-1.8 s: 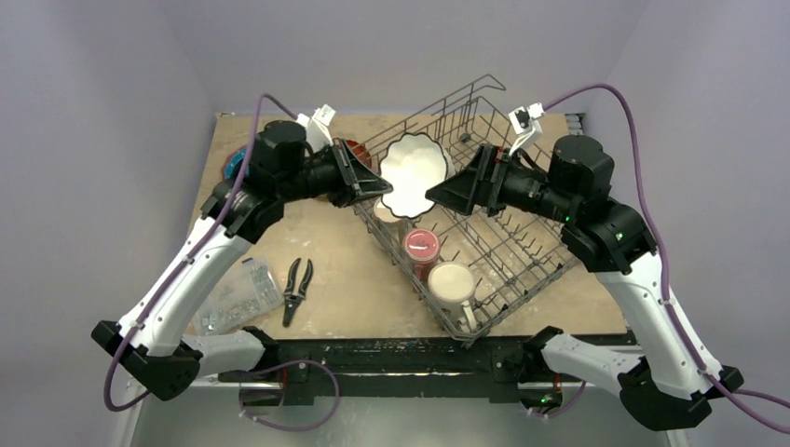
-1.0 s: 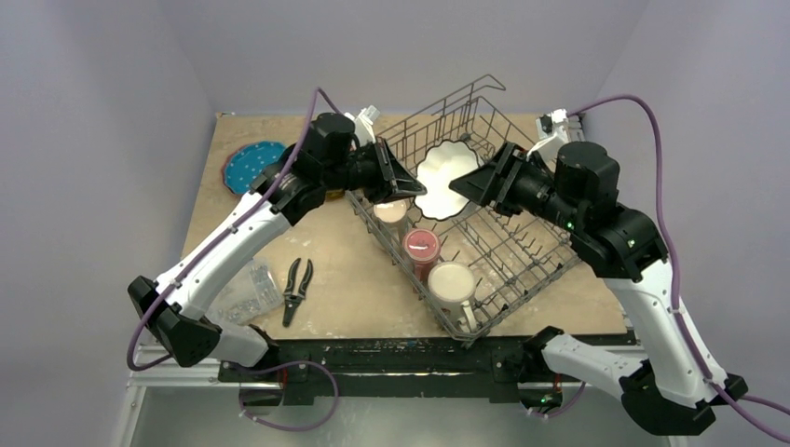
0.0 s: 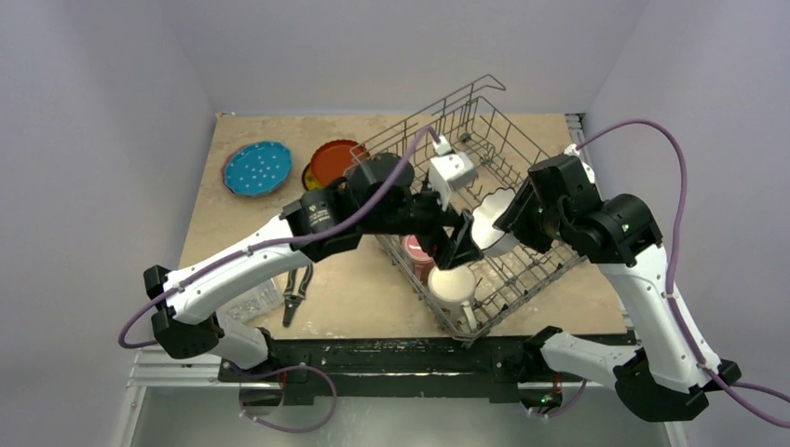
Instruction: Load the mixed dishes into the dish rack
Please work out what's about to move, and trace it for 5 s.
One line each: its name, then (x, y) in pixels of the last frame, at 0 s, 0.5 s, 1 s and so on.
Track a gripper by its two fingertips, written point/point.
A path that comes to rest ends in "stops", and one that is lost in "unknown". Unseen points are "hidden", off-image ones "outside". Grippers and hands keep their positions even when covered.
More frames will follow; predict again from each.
white scalloped bowl: (497, 222) (511, 228) (520, 237) (528, 249) (536, 249) (531, 250) (527, 251) (518, 255) stops
robot's left gripper: (462, 223)/(481, 251) (494, 245)/(497, 254) (496, 250)/(496, 250) (533, 255)/(533, 255) (547, 246)/(547, 246) (538, 244)/(538, 244) (535, 243)/(535, 243) (527, 248)/(531, 245) (519, 242)/(526, 240) (508, 247)/(521, 247) (516, 256)/(518, 256)
robot's right gripper: (498, 225)/(512, 234) (500, 219)/(513, 229) (512, 190)/(546, 216) (586, 173)/(608, 200) (577, 173)/(601, 200) (574, 174)/(599, 201) (570, 173)/(596, 199) (561, 173)/(589, 199) (557, 176)/(585, 200) stops

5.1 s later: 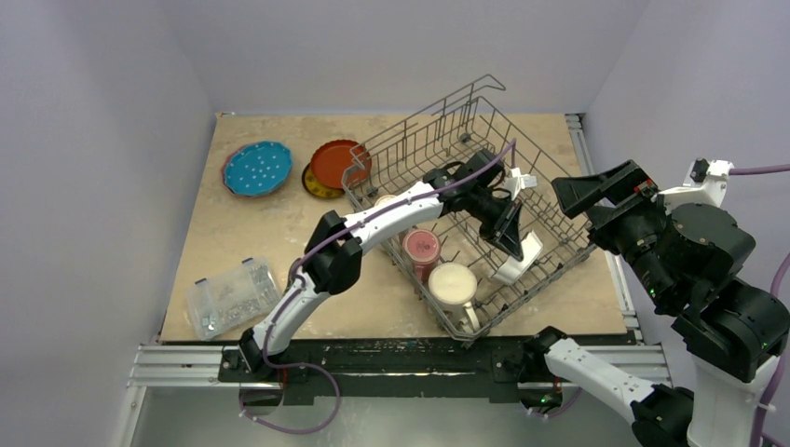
white scalloped bowl: (518, 257) (520, 254) (520, 253) (516, 256) (515, 255) (515, 253) (516, 254) (515, 253) (517, 252) (518, 251) (525, 206)
robot's left gripper: (521, 258)/(521, 258) (529, 247)/(529, 247) (528, 242)/(528, 242) (519, 253)/(520, 253) (508, 250)/(516, 250) (512, 253)/(520, 254) (519, 250)/(519, 250) (524, 244)/(525, 243) (525, 238)/(526, 237) (527, 233)/(528, 232) (531, 194)/(531, 193)

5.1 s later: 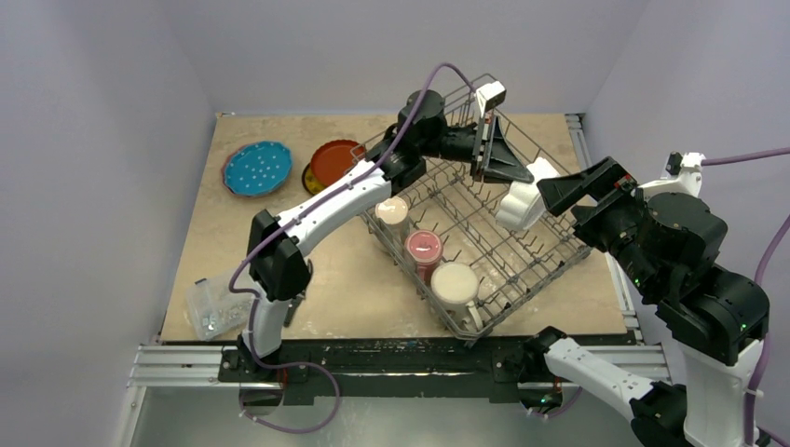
white scalloped bowl: (527, 195) (525, 232) (516, 254) (511, 259) (508, 256) (504, 259) (500, 264) (499, 264) (501, 265) stops
robot's left gripper: (533, 180)/(533, 180) (532, 213)/(532, 213) (526, 240)/(526, 240) (521, 247)/(522, 247) (517, 240)/(517, 240) (512, 245)/(512, 245) (501, 255)/(501, 254) (488, 263)/(496, 262) (498, 260)/(503, 260) (509, 265)/(509, 265) (513, 249)/(513, 249)

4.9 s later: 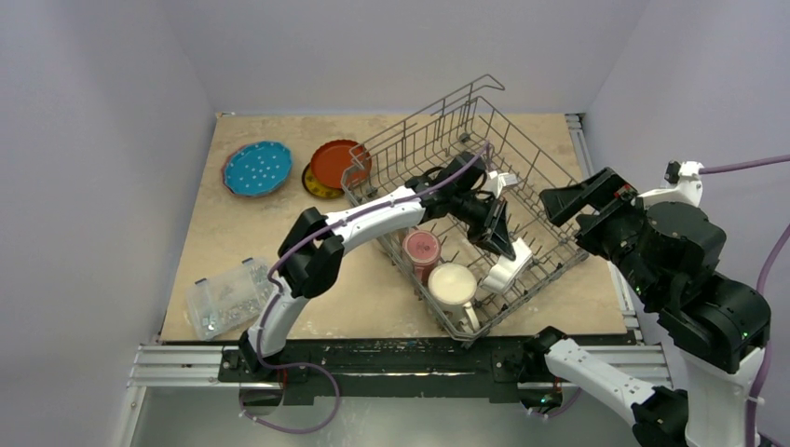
white scalloped bowl: (506, 264) (508, 239) (519, 204) (495, 181) (454, 166) (434, 159) (424, 159) (429, 158) hidden hidden hidden
grey wire dish rack: (473, 210) (465, 206) (458, 202) stops
cream mug: (452, 288) (442, 283) (436, 277) stops
pink cup: (421, 251) (413, 247) (405, 242) stops
beige cup: (391, 215) (383, 213) (375, 208) stops
robot's left gripper: (514, 256)/(514, 256) (503, 223)/(503, 222) (524, 170)/(524, 170) (492, 155)/(492, 155) (448, 143)/(448, 143) (426, 132)/(426, 132) (408, 149)/(414, 130) (341, 178)/(366, 146) (282, 192)/(319, 176) (284, 192)/(324, 187) (284, 188)/(324, 186)
robot's right gripper: (542, 191)/(574, 213) (509, 204)/(549, 210) (496, 211)/(535, 216) (479, 196)/(520, 197) (433, 171)/(476, 169) (417, 165)/(435, 164) (402, 172)/(420, 169) (408, 167)/(425, 166) (420, 151)/(435, 141) (415, 146)/(420, 131) (407, 161)/(407, 146)

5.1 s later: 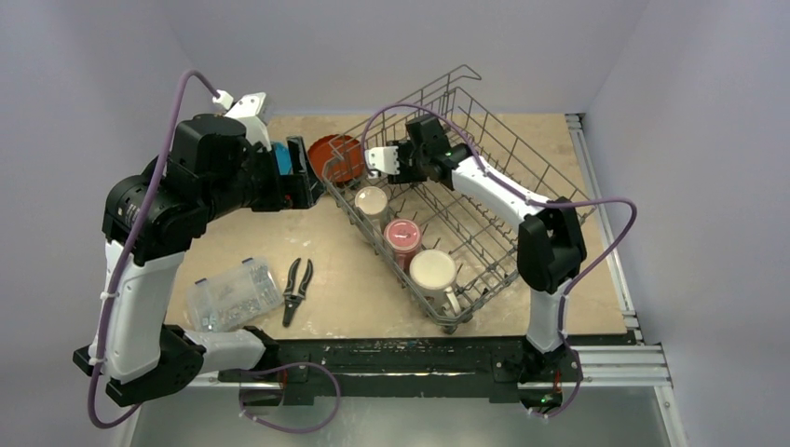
red-orange plate: (337, 158) (337, 158) (337, 158) (337, 158) (337, 158) (337, 158) (336, 155) (329, 126) (310, 58) (399, 98) (466, 158)
robot's left gripper: (283, 189)/(324, 188) (281, 196)/(321, 194) (283, 214)/(320, 207) (288, 218)/(318, 198) (293, 210)/(309, 183) (308, 183)/(315, 167) (318, 184)/(322, 174) (316, 153)/(316, 153) (270, 89)/(270, 88) (387, 125)/(387, 125) (432, 174)/(432, 174)
robot's right gripper: (404, 165)/(403, 150) (403, 178)/(402, 145) (400, 170)/(410, 133) (432, 185)/(470, 169) (485, 191)/(524, 189) (469, 170)/(512, 168) (482, 157)/(526, 157) (482, 156)/(527, 156) (471, 162)/(514, 161) (448, 155)/(484, 159) (479, 164)/(498, 172)

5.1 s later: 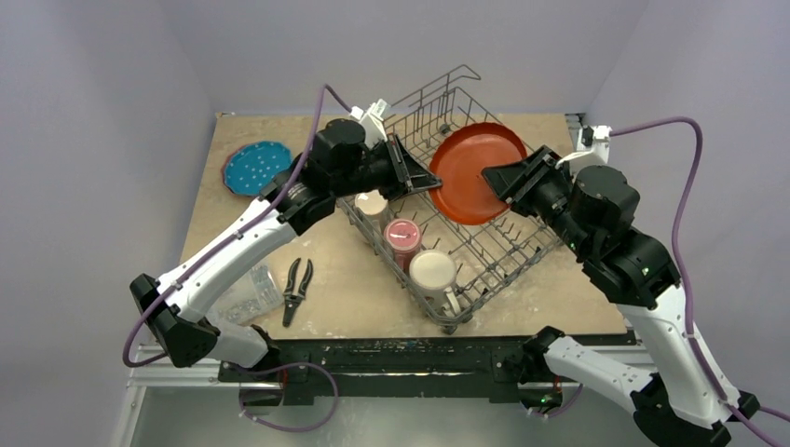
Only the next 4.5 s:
red-orange plate: (478, 173) (490, 185) (494, 191) (498, 197) (512, 195) (529, 195) (540, 203) (543, 209) (546, 219) (539, 220)
robot's left gripper: (439, 182)/(439, 182) (400, 193)/(421, 199) (474, 224)/(482, 254) (490, 224)/(490, 226) (485, 208)/(487, 210) (525, 212)/(526, 213) (536, 205)/(537, 206) (543, 213)/(544, 214) (542, 224)/(543, 225) (536, 227)/(537, 227)
robot's right gripper: (486, 171)/(492, 174) (501, 187)/(503, 188) (501, 194)/(502, 195) (507, 195)/(510, 198) (587, 182)/(602, 194) (625, 192)/(635, 200) (625, 194)/(638, 206) (629, 193)/(642, 206) (624, 185)/(641, 199) (627, 184)/(644, 199)

